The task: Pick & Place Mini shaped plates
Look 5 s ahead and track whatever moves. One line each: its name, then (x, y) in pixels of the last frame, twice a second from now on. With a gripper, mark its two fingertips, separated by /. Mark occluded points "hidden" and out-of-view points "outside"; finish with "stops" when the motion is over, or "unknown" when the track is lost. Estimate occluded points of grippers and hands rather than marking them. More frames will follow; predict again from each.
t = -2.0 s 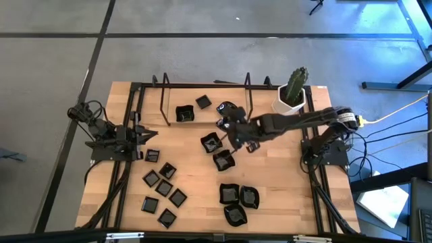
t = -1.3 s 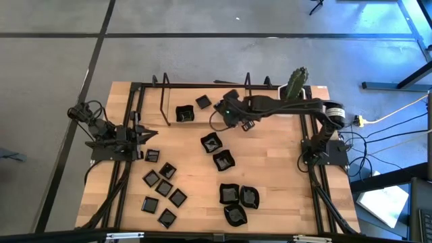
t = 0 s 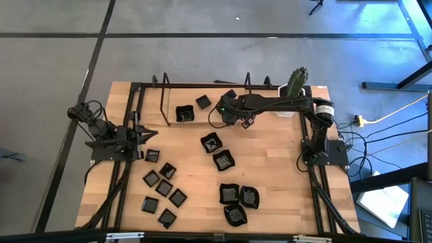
robot's left gripper: (158, 132)/(158, 132) (158, 132)/(158, 132) (158, 132)/(158, 132) (158, 132)/(158, 133) (158, 132)/(158, 133) (159, 133)/(159, 133) (158, 133)/(158, 133) (158, 128)/(158, 128) (159, 111)/(159, 111) (188, 118)/(188, 118) (210, 143)/(210, 143)
robot's right gripper: (235, 107)/(234, 105) (239, 106)/(237, 103) (231, 104)/(229, 100) (230, 92)/(230, 91) (289, 89)/(289, 89) (321, 94)/(321, 93) (304, 113)/(304, 113) (279, 133)/(279, 133) (274, 138)/(274, 138) stops

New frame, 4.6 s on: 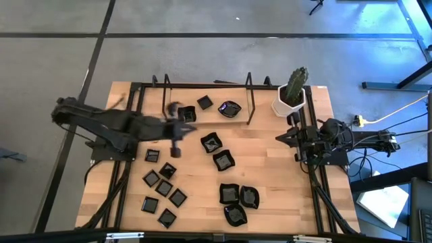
black wavy-edged plate: (211, 142) (211, 142) (211, 142) (211, 142) (211, 142) (210, 142) hidden hidden (185, 117) (186, 116) (186, 114)
robot's left gripper: (197, 128)/(197, 128) (211, 145)/(211, 146) (206, 147)/(202, 152) (206, 146)/(202, 152) (207, 145)/(203, 149) (200, 147)/(200, 147) (204, 132)/(204, 132) (193, 118)/(193, 119) (187, 119)/(187, 119) stops

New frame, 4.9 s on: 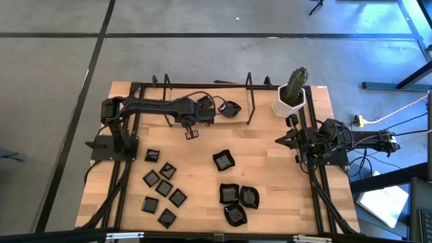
robot's left gripper: (187, 119)/(187, 119) (187, 121)/(187, 121) (187, 121)/(187, 122) (187, 120)/(187, 121) (187, 117)/(188, 122) (187, 116)/(188, 120) (187, 117)/(187, 118) (189, 118)/(189, 118) (191, 119)/(192, 122) (181, 118)/(181, 122) (180, 134)/(180, 135)

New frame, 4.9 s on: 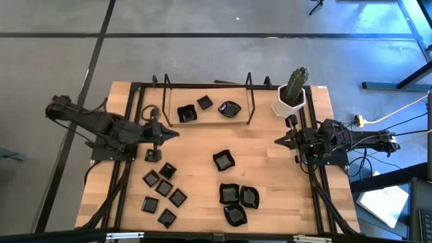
small black square plate: (167, 171) (167, 171) (167, 171) (167, 171) (167, 171) (167, 171) (167, 171) (167, 171) (167, 170) (166, 167) (165, 162)
robot's left gripper: (179, 133)/(179, 134) (170, 127)/(171, 127) (165, 126)/(165, 126) (164, 123)/(164, 123) (165, 124)/(165, 124) stops
robot's right gripper: (273, 143)/(272, 142) (274, 141)/(274, 141) (264, 144)/(263, 143) (224, 155)/(223, 154) (188, 175)/(184, 170) (175, 178)/(170, 171) (173, 178)/(167, 171) (174, 176)/(168, 170) (174, 175)/(170, 170) (171, 171)/(170, 170) (169, 165)/(169, 165)

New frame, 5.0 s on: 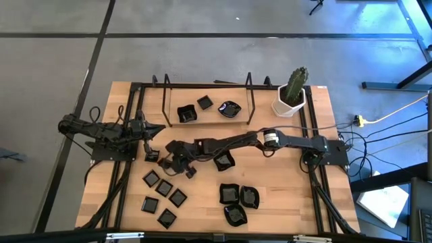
small black square plate: (165, 162) (180, 145) hidden (196, 103) (199, 103) (202, 102) (203, 102) hidden hidden (205, 102) (205, 102)
robot's right gripper: (169, 165)/(169, 165) (186, 147)/(186, 147) (207, 106)/(207, 106) (208, 103)/(208, 103) (210, 101)/(210, 101) (209, 102)/(209, 102) (209, 102)/(209, 102) (211, 101)/(210, 99) (215, 100)/(214, 97) (210, 106)/(209, 103) (228, 98)/(228, 98)

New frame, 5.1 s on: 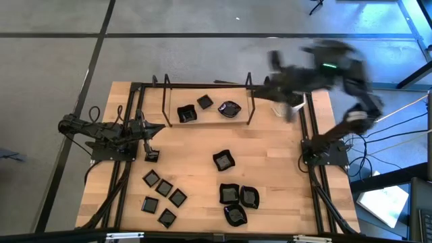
robot's left gripper: (165, 125)/(165, 126) (165, 125)/(165, 126) (165, 124)/(165, 124) (165, 125)/(165, 125) (163, 140)/(163, 140) (165, 133)/(165, 133) (164, 155)/(164, 155) (158, 144)/(162, 150) (159, 150)/(165, 157) (157, 156)/(163, 160) (155, 158)/(160, 162)
robot's right gripper: (246, 94)/(246, 94) (285, 109)/(285, 108) (291, 126)/(291, 126) (282, 136)/(282, 136) (283, 135)/(283, 135) (288, 132)/(288, 132) (287, 140)/(287, 139) stops

